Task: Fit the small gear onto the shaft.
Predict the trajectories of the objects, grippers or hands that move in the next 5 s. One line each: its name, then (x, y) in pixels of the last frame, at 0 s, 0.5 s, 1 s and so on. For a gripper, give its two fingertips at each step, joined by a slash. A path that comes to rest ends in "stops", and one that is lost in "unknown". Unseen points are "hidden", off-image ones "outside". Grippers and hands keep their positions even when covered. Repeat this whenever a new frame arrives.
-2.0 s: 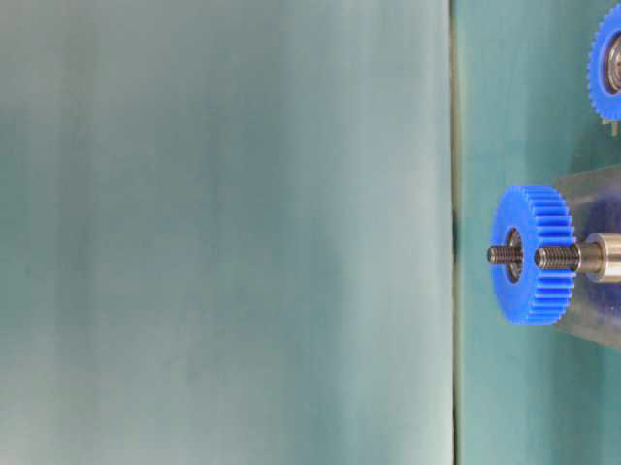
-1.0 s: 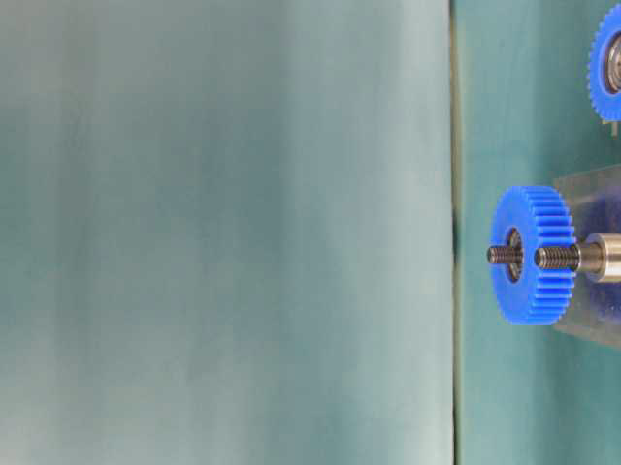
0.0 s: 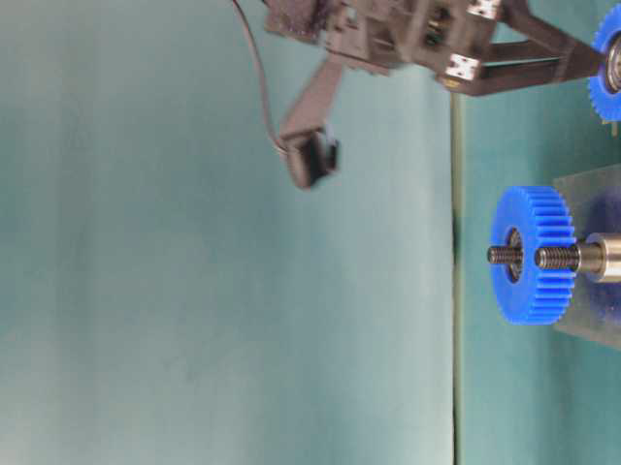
small blue gear: (618, 63) (619, 63) (602, 73) (564, 189) (544, 257) (552, 258) (562, 258) (562, 258) (562, 259) (565, 258) (569, 258)
robot's right gripper: (603, 69)/(563, 50) outside/(592, 50) (589, 81)/(572, 71) (498, 231)/(488, 214) (529, 254)/(516, 235) (535, 248)/(522, 229) (541, 250)/(519, 222) (480, 254)/(480, 253) (514, 291)/(514, 291) (534, 191)/(534, 191) (468, 246)/(468, 246)

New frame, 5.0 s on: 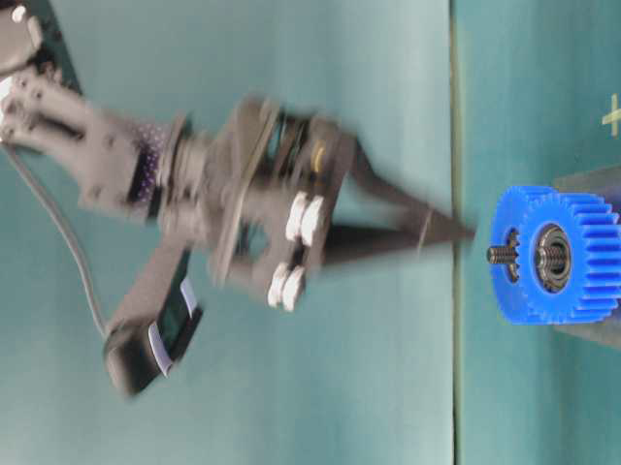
robot's right gripper: (468, 246)/(468, 246) (528, 267)/(528, 267) (528, 178)/(528, 178) (504, 305)/(504, 305) (528, 222)/(528, 222) (505, 216)/(505, 216) (528, 283)/(528, 283) (548, 114)/(548, 114) (464, 116)/(464, 116) (421, 79)/(421, 79) (395, 52)/(395, 52)

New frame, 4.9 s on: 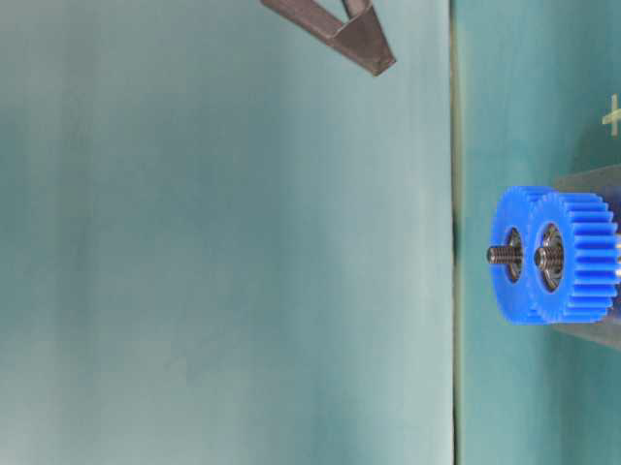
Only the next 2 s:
robot's right gripper: (391, 54)/(391, 54) (423, 30)/(423, 30) (433, 22)/(433, 22) (433, 22)/(433, 22) (424, 29)/(424, 29)

